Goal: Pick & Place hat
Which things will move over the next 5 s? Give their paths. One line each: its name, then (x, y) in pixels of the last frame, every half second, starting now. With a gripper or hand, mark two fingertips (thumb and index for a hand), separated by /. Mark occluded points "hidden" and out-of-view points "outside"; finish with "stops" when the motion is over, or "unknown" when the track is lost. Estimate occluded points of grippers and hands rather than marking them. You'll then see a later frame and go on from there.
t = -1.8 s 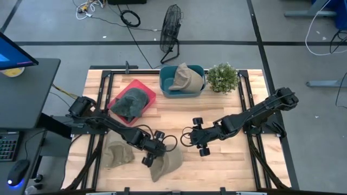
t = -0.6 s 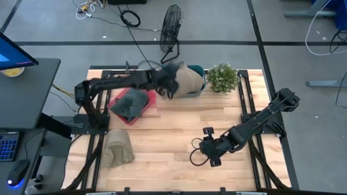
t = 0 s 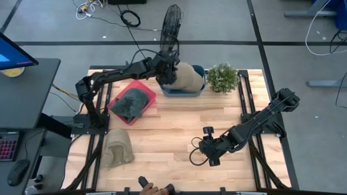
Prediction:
beige cap: (118, 148) (118, 148) (118, 148) (118, 148) (118, 148) (118, 148) (120, 148) (130, 147) (140, 145) (154, 125) (164, 102)
robot's left gripper: (177, 70)/(177, 70) (179, 78)/(179, 78) (179, 76)/(177, 81) (175, 75)/(175, 82) (150, 118)/(149, 125) (136, 139)/(137, 146) (123, 143)/(124, 150) (120, 142)/(121, 147) (136, 143)/(136, 143) (153, 123)/(153, 123) (170, 87)/(170, 87)
robot's right gripper: (201, 151)/(200, 145) (201, 152)/(200, 146) (201, 151)/(200, 146) (201, 151)/(200, 146) (196, 149)/(195, 143) (186, 145)/(185, 139) (184, 139)/(183, 133) (183, 138)/(183, 132) (182, 134)/(182, 128) (184, 131)/(184, 125) (192, 139)/(193, 133)

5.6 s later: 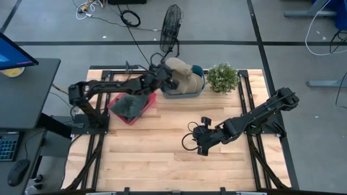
beige cap: (177, 74) (178, 77) (178, 80) (179, 80) (179, 80) (178, 80) (178, 82) stops
hand on the left: outside outside outside outside (8, 168)/(15, 169) (13, 164)/(20, 166) (16, 163)/(23, 165) stops
robot's left gripper: (172, 70)/(172, 70) (171, 77)/(172, 77) (171, 79)/(174, 80) (172, 77)/(176, 80) (166, 96)/(167, 97) (157, 101)/(157, 101) (155, 102)/(155, 102) (150, 101)/(150, 102) (130, 99)/(130, 100) (131, 113)/(131, 113) (134, 115)/(134, 115)
robot's right gripper: (193, 139)/(194, 134) (193, 139)/(194, 134) (194, 139)/(195, 133) (194, 134)/(195, 128) (193, 107)/(194, 106) (184, 86)/(184, 86) (184, 88)/(184, 88) (185, 89)/(185, 88) (191, 102)/(191, 102) (204, 111)/(204, 111) (215, 113)/(215, 113)

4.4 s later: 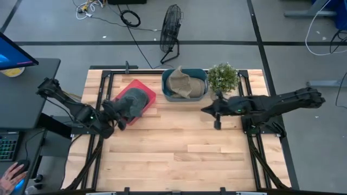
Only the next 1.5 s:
robot's left gripper: (127, 108)/(128, 108) (134, 115)/(134, 115) stops
robot's right gripper: (200, 110)/(200, 110) (214, 113)/(214, 113) (218, 113)/(218, 113) (219, 115)/(219, 114)

